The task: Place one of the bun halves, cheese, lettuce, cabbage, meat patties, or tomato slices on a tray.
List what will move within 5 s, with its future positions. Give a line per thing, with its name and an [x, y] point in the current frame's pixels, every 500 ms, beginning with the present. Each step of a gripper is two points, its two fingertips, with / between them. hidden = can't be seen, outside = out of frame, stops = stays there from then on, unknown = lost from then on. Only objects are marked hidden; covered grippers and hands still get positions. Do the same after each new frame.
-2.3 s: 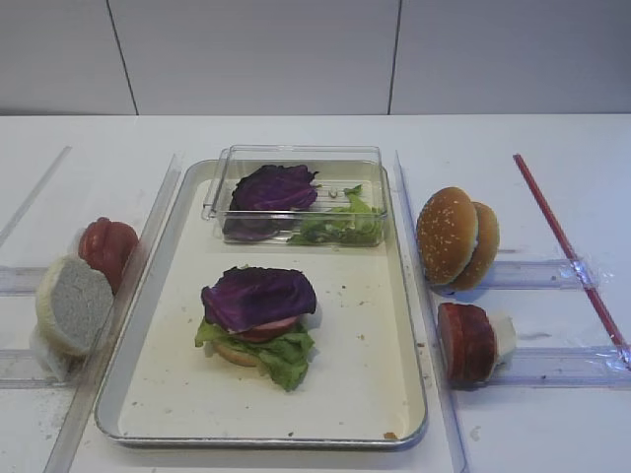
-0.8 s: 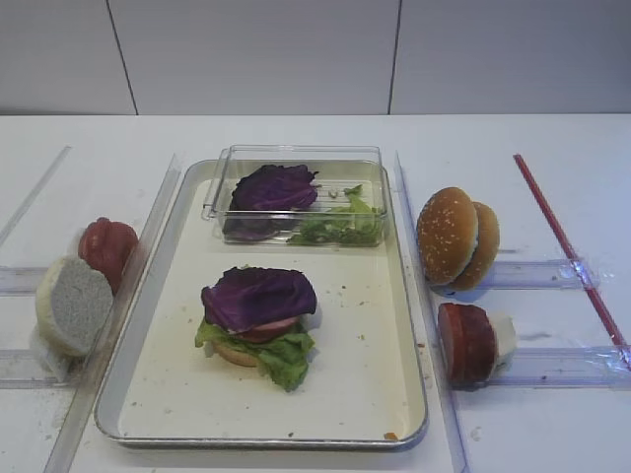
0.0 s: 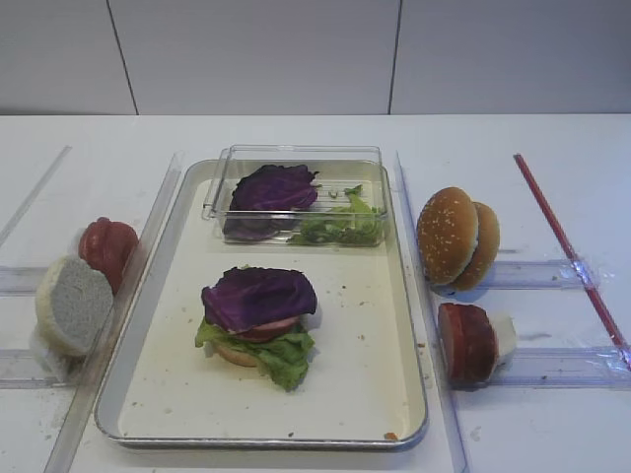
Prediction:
robot's right gripper: outside outside [607, 63]/outside [550, 105]/[617, 133] [527, 92]/[588, 117] [510, 113]/[565, 135] [492, 117]/[544, 137] [461, 127]/[508, 144] [434, 154]/[481, 165] [428, 180]/[474, 191] [397, 206]/[438, 215]

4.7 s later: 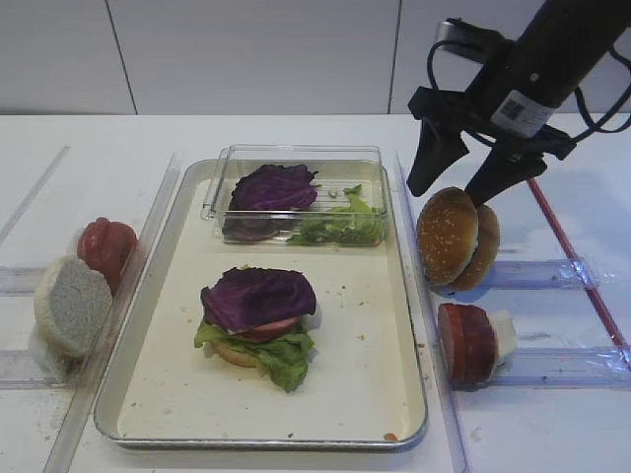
sesame bun top: [447, 236] [443, 235] [438, 237] [442, 238] [443, 238] [443, 238] [443, 238] [443, 235] [432, 228] [416, 217] [409, 211]
sesame bun top: [472, 245] [472, 245] [472, 245] [472, 245] [472, 245] [472, 245] [472, 245] [472, 245] [460, 243] stops
robot's right gripper: [417, 189]/[462, 200] [408, 210]/[449, 218] [413, 210]/[442, 216] [423, 213]/[450, 218] [424, 214]/[447, 218] [427, 214]/[445, 218] [428, 214]/[443, 217] [429, 211]/[444, 214] [415, 205]/[429, 208] [399, 190]/[412, 194] [382, 151]/[395, 157]

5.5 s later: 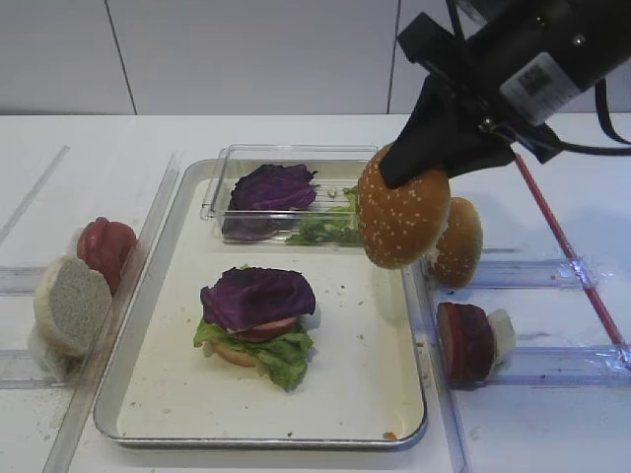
sesame bun top: [402, 206] [383, 260] [350, 260] [316, 249] [308, 238] [290, 237] [259, 245] [247, 262] [248, 272] [251, 281] [253, 289]
robot's right gripper: [381, 169]/[395, 177] [370, 228]/[382, 238] [345, 209]/[355, 222] [317, 204]/[323, 218] [315, 197]/[321, 211] [301, 201]/[307, 214] [264, 204]/[271, 217] [251, 223]/[258, 235] [252, 232]/[259, 244] [254, 243]/[261, 254] [252, 244]/[264, 263]

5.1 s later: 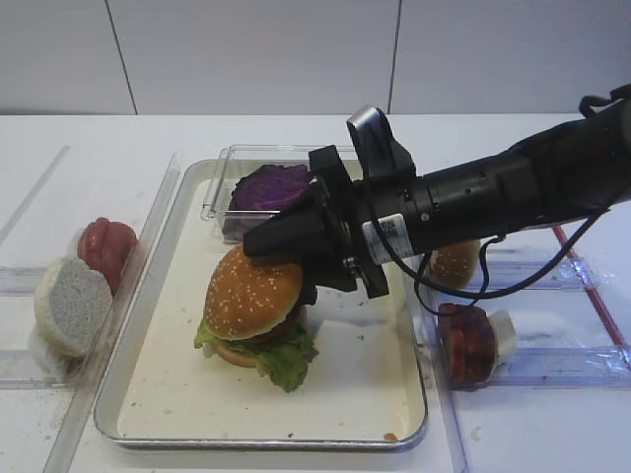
sesame bun top: [253, 291] [257, 290] [260, 290] [260, 295] [260, 296] [260, 297] [261, 299] stops
robot's right gripper: [249, 241]/[266, 266] [245, 232]/[272, 272] [259, 227]/[287, 271] [257, 225]/[289, 278] [258, 224]/[289, 279] [259, 225]/[291, 280] [275, 228]/[307, 282] [288, 223]/[321, 276] [288, 217]/[323, 270] [289, 191]/[328, 248] [308, 146]/[361, 191]

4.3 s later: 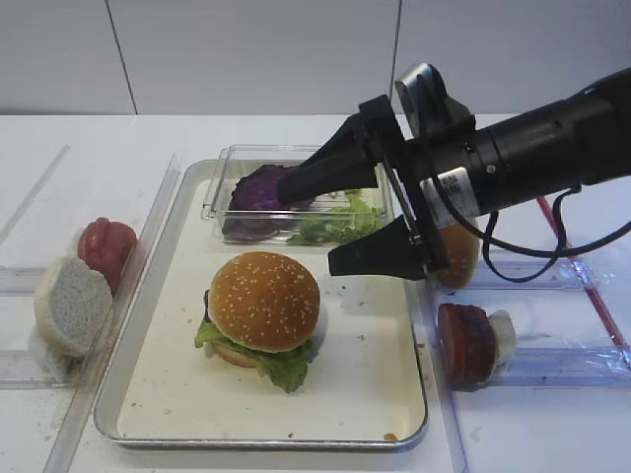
robot's right gripper: [287, 193]/[323, 251] [300, 172]/[350, 221] [333, 119]/[392, 153] [402, 150]/[467, 160] [493, 141]/[565, 129] [546, 174]/[617, 158] outside outside outside stops

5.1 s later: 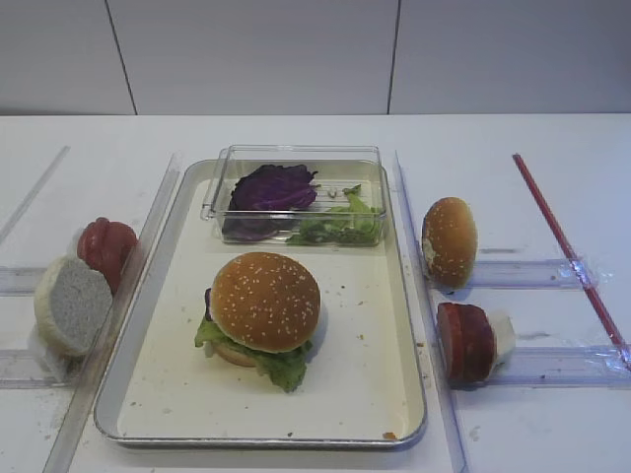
sesame bun top: [451, 242] [451, 242] [451, 242] [448, 243] [444, 243] [440, 244] stops

